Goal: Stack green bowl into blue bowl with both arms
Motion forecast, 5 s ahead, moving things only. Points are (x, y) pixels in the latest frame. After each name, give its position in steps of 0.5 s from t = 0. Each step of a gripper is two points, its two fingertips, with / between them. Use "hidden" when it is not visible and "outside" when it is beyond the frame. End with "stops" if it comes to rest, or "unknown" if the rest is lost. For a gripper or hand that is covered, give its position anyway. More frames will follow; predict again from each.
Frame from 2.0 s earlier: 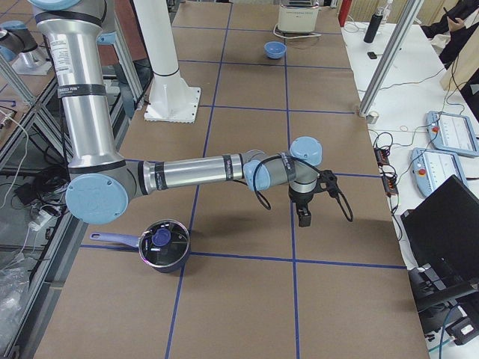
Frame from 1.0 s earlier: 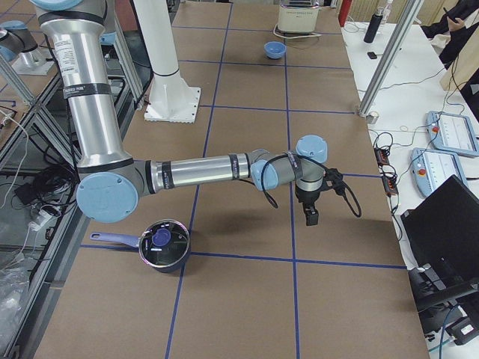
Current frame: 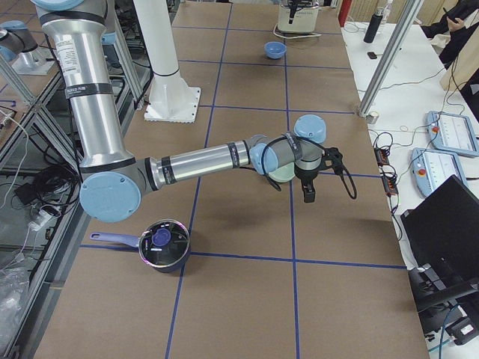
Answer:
blue bowl: (275, 50) (275, 50) (275, 50) (275, 50) (275, 50) (275, 50) (275, 49) (276, 48) (275, 50) (271, 56) (267, 63)
robot's left gripper: (292, 14)/(290, 19) (290, 25)/(288, 31) (288, 34)/(286, 40) (285, 35)/(283, 41) (282, 37)/(280, 43) (280, 40)/(278, 45) (279, 42)/(278, 45) (278, 44)/(278, 44) (277, 38)/(276, 38) (275, 33)/(275, 34) (265, 51)/(265, 51)
robot's right gripper: (301, 180)/(306, 202) (306, 169)/(311, 190) (306, 164)/(311, 185) (306, 164)/(311, 185) (306, 164)/(310, 185) (306, 163)/(310, 184) (305, 163)/(310, 184) (305, 163)/(310, 184) (300, 162)/(304, 182) (296, 163)/(299, 181) (299, 167)/(301, 185)

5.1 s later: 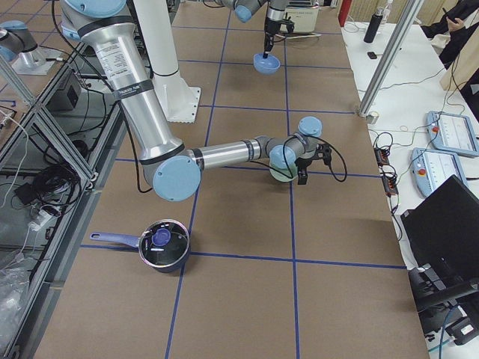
blue bowl: (266, 64) (266, 67) (266, 70) (266, 74) (266, 78) (265, 86) (265, 93) (264, 98) (262, 101) stops
green bowl: (282, 169) (281, 170) (281, 171) (281, 171) (281, 171) (282, 171) (284, 171) (284, 171) (284, 171) (287, 163) (290, 153)
robot's left gripper: (264, 54)/(264, 54) (264, 62)/(264, 62) (264, 62)/(264, 63) (264, 63)/(264, 63) (264, 70)/(264, 71) (264, 84)/(264, 85) (263, 88)/(263, 88) (262, 89)/(262, 89) (259, 92)/(259, 92) stops
robot's right gripper: (298, 167)/(300, 184) (297, 160)/(299, 177) (293, 165)/(295, 183) (286, 177)/(288, 195) (284, 175)/(287, 193) (284, 172)/(287, 190) (285, 175)/(286, 186) (285, 181)/(285, 182) (285, 182)/(285, 183) (285, 178)/(285, 179) (288, 171)/(289, 172)

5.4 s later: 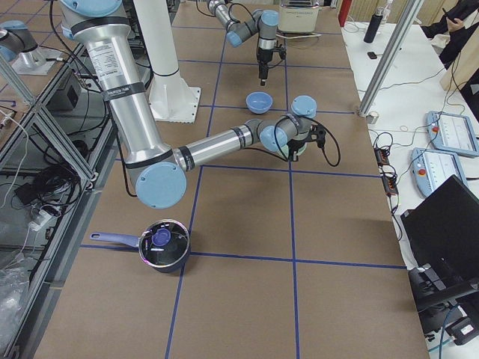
green bowl: (293, 147) (284, 129) (276, 112) (269, 97) (266, 95) (262, 93) (262, 94) (263, 96) stops
robot's left gripper: (260, 78)/(261, 85) (266, 56)/(266, 61) (269, 36)/(267, 42) (273, 18)/(270, 24) (273, 7)/(269, 13) outside/(276, 5) stops
robot's right gripper: (290, 158)/(290, 159) (282, 132)/(282, 133) (272, 113)/(272, 114) (263, 105)/(263, 105) (260, 100)/(259, 101) (260, 101)/(260, 101) (262, 104)/(262, 105) stops

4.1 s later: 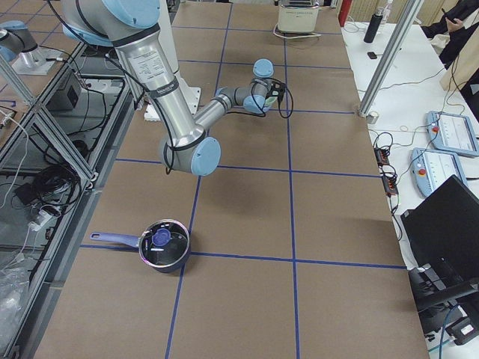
robot's left gripper: outside/(276, 2) outside/(276, 2) outside/(276, 2) outside/(276, 2) outside/(276, 2) outside/(276, 2) outside/(276, 2) outside outside stops
robot's right gripper: (262, 105)/(262, 106) (261, 104)/(261, 105) (261, 105)/(261, 106) (260, 106)/(260, 106) (259, 105)/(259, 107) (259, 101)/(257, 111) (262, 94)/(259, 109) (284, 102)/(282, 119) (313, 134)/(315, 154) (332, 182)/(338, 205) (331, 199)/(336, 224)

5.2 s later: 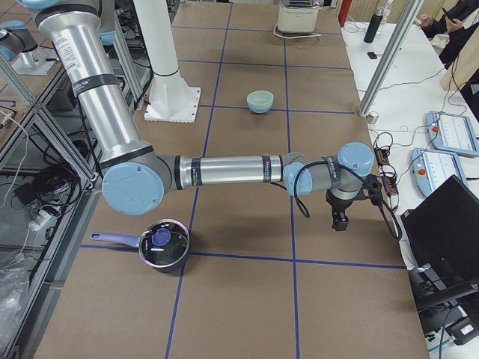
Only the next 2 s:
robot's right gripper: (329, 201)/(335, 226) (314, 204)/(320, 229) (299, 204)/(304, 229) (296, 205)/(301, 231) (296, 206)/(300, 231)

